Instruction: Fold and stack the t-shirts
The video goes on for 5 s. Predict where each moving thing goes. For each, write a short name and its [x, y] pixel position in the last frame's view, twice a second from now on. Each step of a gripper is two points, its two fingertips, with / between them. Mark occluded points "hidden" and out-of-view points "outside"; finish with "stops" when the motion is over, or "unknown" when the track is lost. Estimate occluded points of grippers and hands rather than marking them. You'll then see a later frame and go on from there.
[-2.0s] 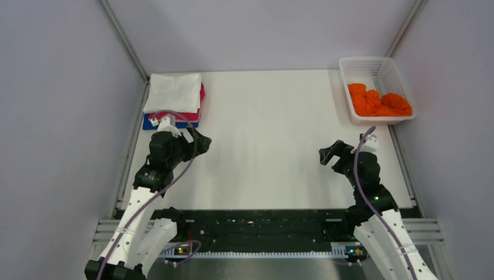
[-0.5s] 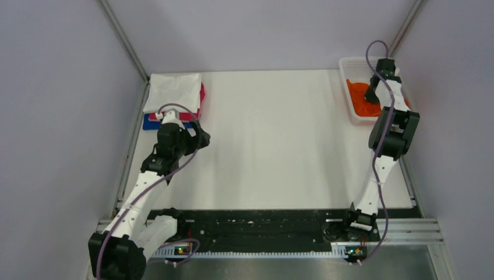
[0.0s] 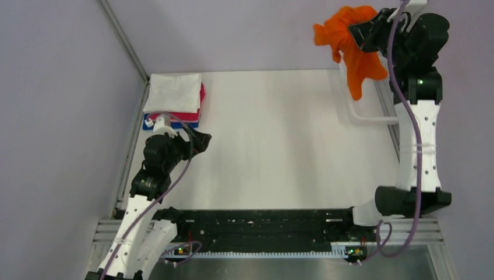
orange t-shirt: [354, 45] [292, 112] [277, 149] [276, 149] [276, 150] [274, 151] [272, 152] [268, 149] [267, 146] [269, 168] [272, 173]
robot's left gripper: [193, 143]/[210, 135] [190, 155]/[206, 145] [200, 165]/[216, 154] [227, 163]/[238, 156] [239, 153]/[239, 153] [229, 154]/[229, 154] [229, 156]/[229, 156] [221, 137]/[221, 137] [192, 108]/[192, 108] [143, 120]/[143, 120] [187, 92]/[187, 92]
robot's right gripper: [352, 27]/[353, 27] [302, 79]/[304, 78] [322, 129]/[343, 136] [301, 141]/[319, 144] [273, 130]/[288, 125] [270, 116]/[285, 110] [281, 120]/[283, 119] [304, 98]/[304, 98] [355, 78]/[355, 78] [446, 89]/[447, 89] [361, 50]/[362, 50]

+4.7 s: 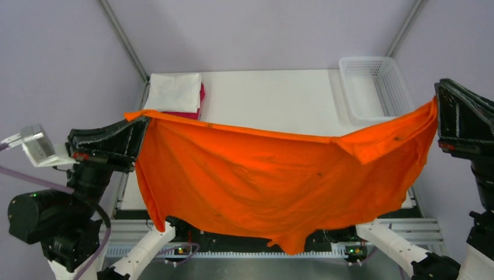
orange t-shirt: [274, 178] [271, 170] [270, 166] [270, 166] [270, 163] [272, 149] [274, 136] stops
robot's left gripper: [148, 110]/[148, 110] [201, 103]/[201, 103] [195, 106]/[213, 99] [207, 133]/[226, 126] [212, 131]/[230, 123] [215, 116]/[231, 107] [205, 127]/[224, 118] [188, 183]/[202, 172] [196, 182]/[202, 176] [201, 173]/[201, 173] [198, 172]/[198, 172]
robot's right gripper: [441, 75]/[441, 75] [337, 65]/[338, 65] [300, 84]/[320, 86] [297, 119]/[316, 124] [299, 119]/[317, 126] [299, 95]/[317, 101] [310, 97]/[331, 103] [322, 132]/[340, 142] [316, 146]/[336, 156] [305, 171]/[326, 176] [304, 194]/[322, 197]

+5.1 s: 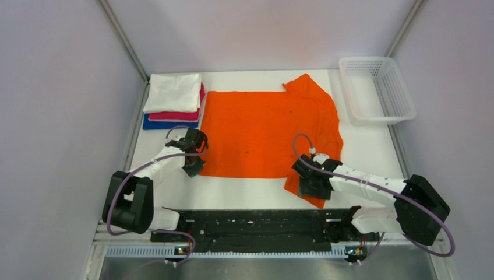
orange t-shirt: [274, 136] [273, 143] [271, 137] [272, 129] [272, 128] [272, 128] [272, 128] [272, 128] [272, 132] [272, 158] [272, 160]
robot's left gripper: [197, 173]/[197, 173] [193, 183]/[193, 183] [199, 164]/[199, 164] [198, 142]/[198, 142] [190, 139]/[206, 126] [201, 151]/[217, 138] [196, 151]/[214, 139] [201, 146]/[218, 134] [210, 147]/[226, 136] [204, 181]/[221, 169] [194, 143]/[211, 131]
robot's right gripper: [304, 194]/[319, 197] [311, 205]/[311, 205] [312, 176]/[313, 176] [313, 137]/[313, 137] [301, 115]/[320, 116] [291, 134]/[309, 137] [281, 119]/[299, 123] [285, 114]/[304, 118] [292, 140]/[311, 145] [296, 171]/[315, 177] [299, 132]/[319, 139]

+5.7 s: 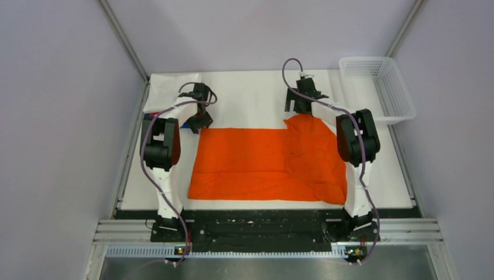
orange t-shirt: [272, 163] [272, 163] [272, 164] [269, 170] [269, 175] [269, 176] [267, 176] [262, 176] [260, 176] [261, 166] [267, 144]
robot's left gripper: [197, 133]/[206, 128] [203, 133]/[203, 133] [202, 130]/[202, 130] [200, 145]/[200, 145] [197, 161]/[197, 161] [179, 170]/[197, 156] [208, 165]/[226, 154] [196, 170]/[213, 158] [207, 158]/[224, 149] [224, 173]/[240, 165] [262, 175]/[279, 168]
robot's right gripper: [289, 108]/[308, 110] [295, 116]/[310, 116] [305, 116]/[305, 116] [311, 131]/[311, 131] [320, 163]/[321, 163] [313, 179]/[333, 186] [291, 165]/[311, 168] [272, 193]/[288, 187] [284, 182]/[302, 185] [294, 155]/[310, 166] [272, 96]/[286, 100]

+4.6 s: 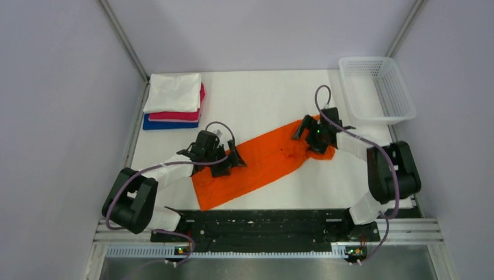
orange t-shirt: [261, 162] [268, 142] [273, 138] [273, 138] [272, 138] [272, 137] [271, 134] [270, 124] stops
robot's left gripper: [230, 173]/[246, 165] [275, 170]/[293, 164] [259, 163]/[279, 160] [243, 189]/[258, 188] [258, 196]/[260, 196] [247, 203]/[247, 203] [250, 173]/[250, 173] [250, 136]/[250, 136] [253, 131]/[256, 130] [240, 121]/[258, 115] [232, 156]/[248, 150]
robot's right gripper: [292, 138]/[308, 148] [268, 93]/[282, 97] [281, 89]/[298, 92] [292, 172]/[310, 176] [295, 195]/[303, 196] [290, 207]/[290, 207] [287, 175]/[287, 175] [288, 137]/[288, 137] [288, 133]/[289, 134] [281, 113]/[297, 122] [287, 153]/[301, 158]

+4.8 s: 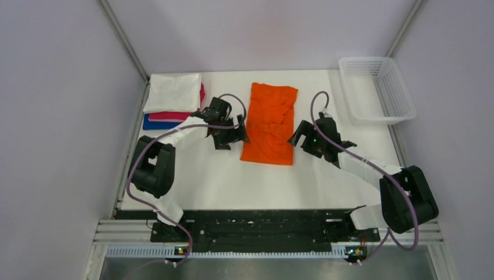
orange t-shirt: [270, 124] [270, 124] [269, 132] [267, 150] [268, 145] [270, 140] [270, 139] [270, 139] [273, 138] [229, 108] [205, 88]
robot's left gripper: [231, 148]/[249, 142] [238, 158]/[248, 155] [244, 158]/[244, 158] [238, 178]/[238, 178] [242, 137]/[242, 137] [249, 114]/[249, 114] [238, 115]/[256, 109] [242, 140]/[256, 137] [254, 132]/[255, 132] [215, 101]/[216, 101] [195, 78]/[195, 78]
robot's right gripper: [288, 141]/[305, 148] [287, 160]/[294, 163] [288, 163]/[288, 163] [287, 185]/[287, 185] [297, 152]/[297, 152] [296, 131]/[297, 131] [292, 117]/[307, 126] [304, 130]/[320, 139] [311, 137]/[329, 146] [316, 142]/[336, 149] [318, 144]/[338, 150]

